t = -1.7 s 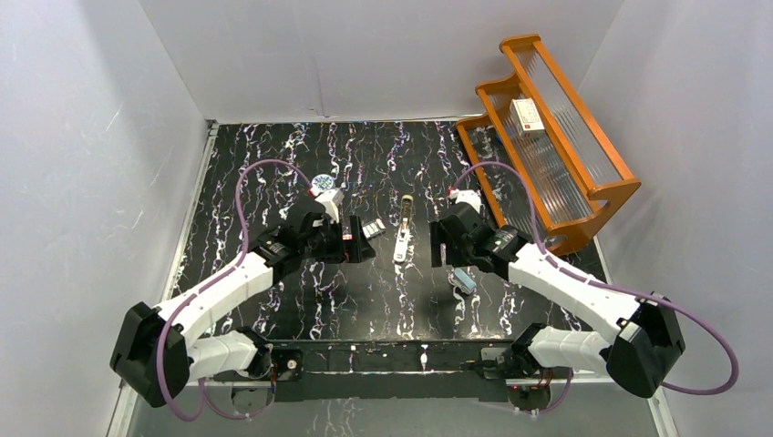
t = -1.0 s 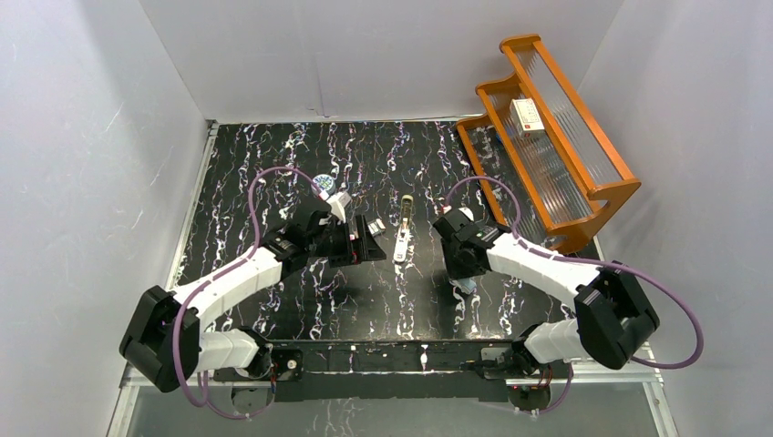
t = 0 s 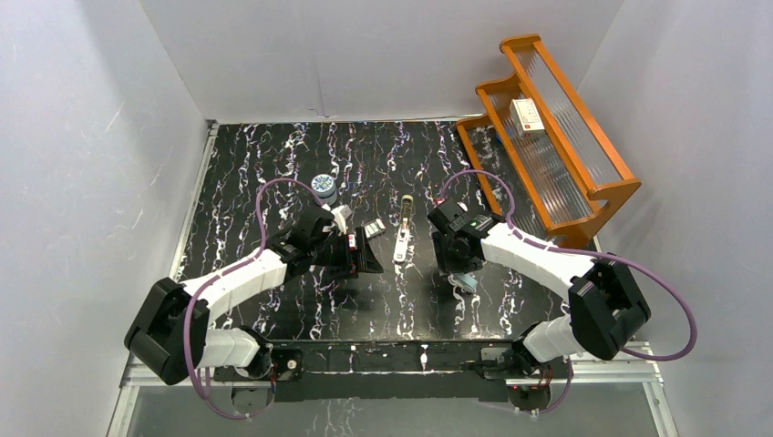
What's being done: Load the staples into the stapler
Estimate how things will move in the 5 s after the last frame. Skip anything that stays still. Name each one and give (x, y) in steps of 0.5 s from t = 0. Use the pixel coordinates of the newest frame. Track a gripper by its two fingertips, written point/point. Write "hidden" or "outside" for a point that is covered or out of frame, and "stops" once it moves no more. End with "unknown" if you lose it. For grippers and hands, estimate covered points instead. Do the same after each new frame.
light blue stapler: (463, 280) (463, 280) (461, 285) (436, 284) (403, 285) (396, 286) stops
robot's left gripper: (359, 275)/(382, 270) (360, 275)/(383, 269) (366, 275)/(386, 269) (369, 280)/(389, 271) (377, 288)/(387, 278) (384, 285)/(387, 282) (382, 282)/(385, 280) (382, 285)/(384, 284) (383, 288)/(384, 288) (384, 284)/(385, 284) (384, 279)/(385, 279)
robot's right gripper: (446, 274)/(464, 271) (447, 277)/(471, 271) (449, 280)/(461, 278) (431, 276)/(439, 275) (393, 274)/(398, 273) (386, 275)/(391, 274) (385, 277)/(390, 276) (383, 281)/(388, 279) (383, 283)/(387, 281) (392, 279)/(397, 276) (401, 282)/(406, 280)

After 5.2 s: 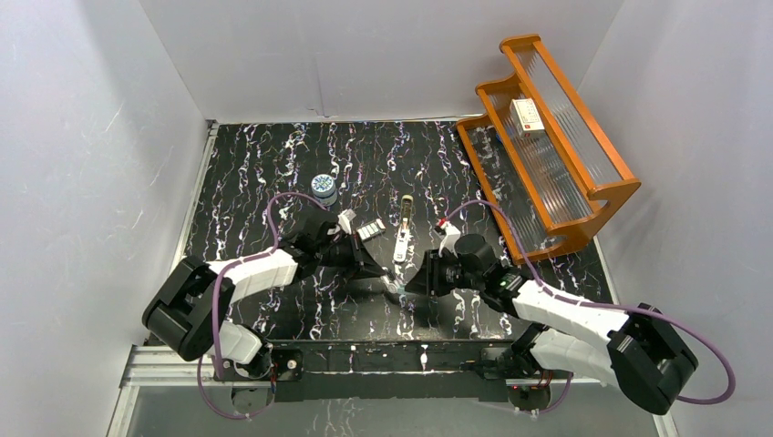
light blue stapler: (397, 286) (400, 277) (401, 265) (404, 263) (406, 263) (411, 267) (417, 273) (416, 271) (422, 277) stops
robot's left gripper: (383, 274)/(385, 273) (384, 266)/(385, 265) (383, 256)/(384, 255) (383, 250)/(384, 249) (379, 255)/(383, 253) (365, 258)/(374, 254) (350, 251)/(365, 246) (344, 256)/(362, 250) (343, 242)/(362, 236) stops
robot's right gripper: (406, 287)/(412, 285) (401, 289)/(416, 290) (405, 267)/(419, 278) (410, 257)/(414, 264) (413, 259)/(415, 263) (430, 253)/(435, 256) (424, 262)/(428, 261) (424, 261)/(427, 259) (424, 263)/(426, 260) (423, 266)/(425, 262) (423, 271)/(427, 266)

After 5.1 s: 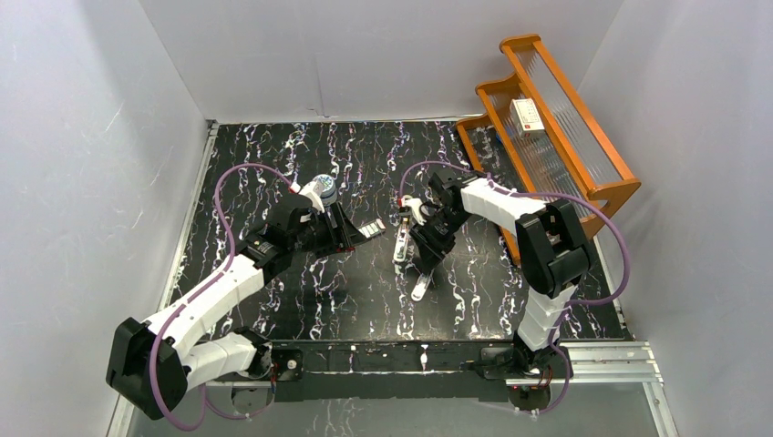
light blue stapler: (423, 282) (423, 281) (423, 280) (423, 280) (423, 280) (423, 280) (423, 278) (429, 261) hidden hidden hidden
robot's left gripper: (347, 245)/(365, 238) (347, 244)/(365, 238) (333, 244)/(355, 237) (325, 247)/(349, 240) (322, 253)/(346, 246) (322, 254)/(347, 247) stops
robot's right gripper: (423, 272)/(428, 266) (422, 269)/(432, 256) (436, 247)/(457, 241) (419, 271)/(450, 277) (416, 279)/(436, 287) (415, 277)/(430, 283) (419, 277)/(429, 281) (429, 258)/(439, 260) (429, 244)/(439, 245) (430, 243)/(442, 243) (429, 241)/(449, 243)

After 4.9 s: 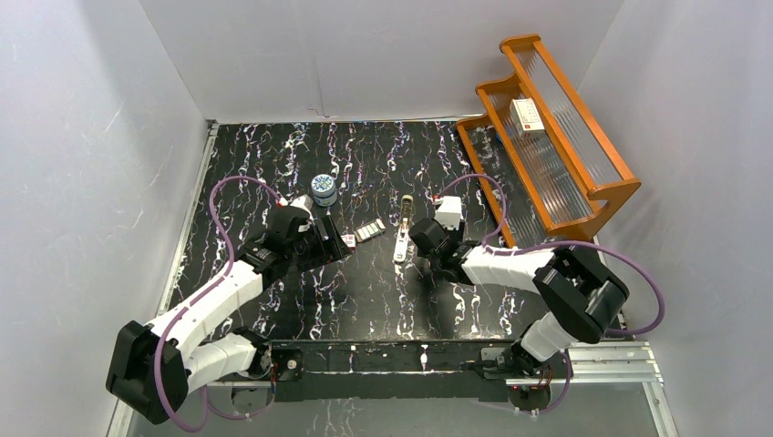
robot's left gripper: (325, 259)/(349, 251) (324, 259)/(349, 251) (313, 253)/(338, 244) stops
robot's right gripper: (428, 241)/(448, 242) (424, 234)/(447, 235) (374, 215)/(386, 210) (366, 235)/(371, 232) (367, 229)/(375, 224) (372, 225)/(379, 222) (371, 226)/(378, 223) (371, 225)/(377, 224) (376, 226)/(380, 225) stops

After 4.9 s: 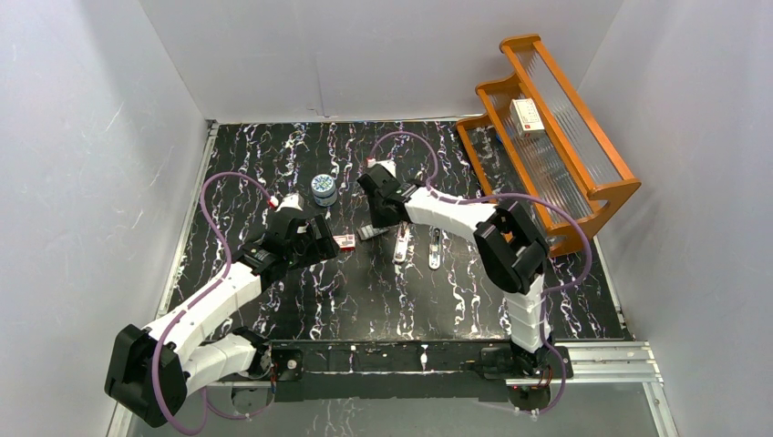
robot's left gripper: (310, 255)/(337, 247) (311, 257)/(338, 248) (302, 256)/(329, 246) (294, 255)/(321, 243) (289, 259)/(316, 245) (288, 260)/(315, 245) (288, 261)/(315, 247) (290, 262)/(317, 248) (294, 266)/(321, 252) (301, 263)/(328, 250) (302, 262)/(329, 250)
robot's right gripper: (378, 223)/(382, 223) (365, 268)/(369, 267) (368, 276)/(374, 275) (367, 279)/(378, 277) (367, 279)/(375, 277) (369, 279)/(375, 277) (372, 274)/(375, 273) (401, 233)/(405, 233) stops

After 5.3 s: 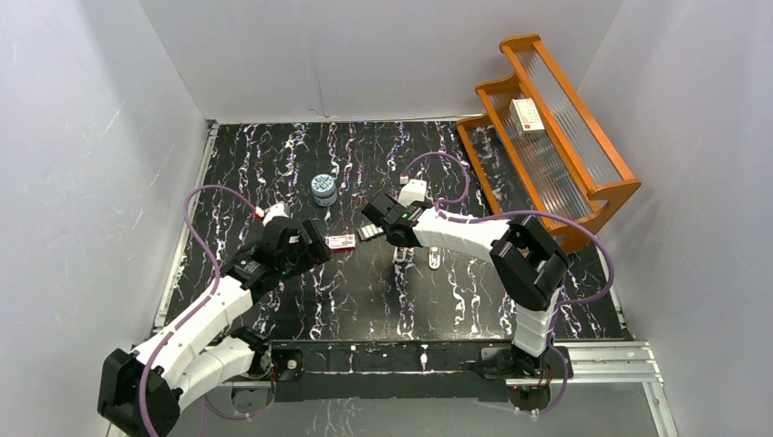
robot's right gripper: (403, 236)/(407, 236) (404, 239)/(407, 239) (404, 235)/(407, 235) (402, 235)/(405, 236) (402, 238)/(405, 238) (402, 238)/(405, 238) (402, 238)/(406, 238) (401, 238)/(406, 238) (399, 234)/(407, 235) (389, 228)/(400, 229) (392, 232)/(402, 233)

